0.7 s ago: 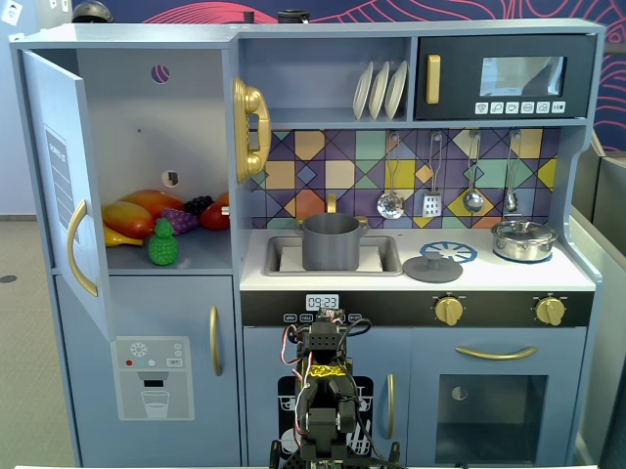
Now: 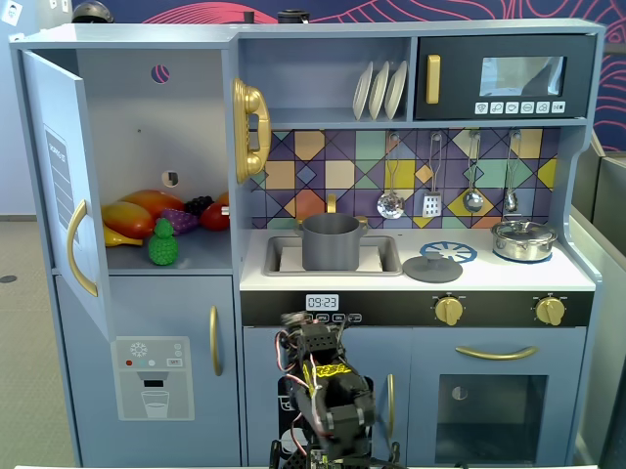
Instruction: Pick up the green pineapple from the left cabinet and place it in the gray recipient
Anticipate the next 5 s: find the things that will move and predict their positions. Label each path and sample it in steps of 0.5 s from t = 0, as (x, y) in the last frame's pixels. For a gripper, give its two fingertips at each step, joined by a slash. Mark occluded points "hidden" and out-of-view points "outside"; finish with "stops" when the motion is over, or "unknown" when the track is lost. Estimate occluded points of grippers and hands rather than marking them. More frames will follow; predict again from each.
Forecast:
green toy pineapple: (163, 243) (163, 243) (163, 243) (163, 243) (163, 243) (163, 235) (181, 212) (244, 183) (293, 170) hidden hidden
black robot gripper: (287, 333)/(293, 331) (210, 302)/(216, 300) (158, 274)/(176, 269) (148, 259)/(185, 248) (146, 252)/(180, 243) (144, 237)/(175, 233) (164, 211)/(195, 207) (228, 183)/(258, 179) (290, 180)/(318, 177) (314, 196)/(344, 196) (320, 236)/(342, 236)

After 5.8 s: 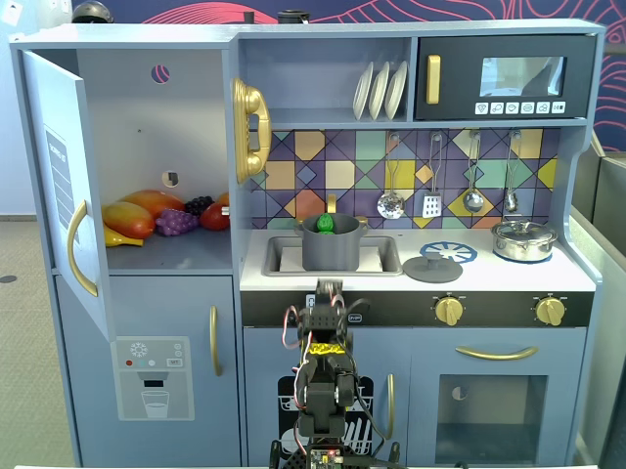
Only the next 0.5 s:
black robot gripper: (321, 309)/(329, 309) (321, 329)/(328, 329)

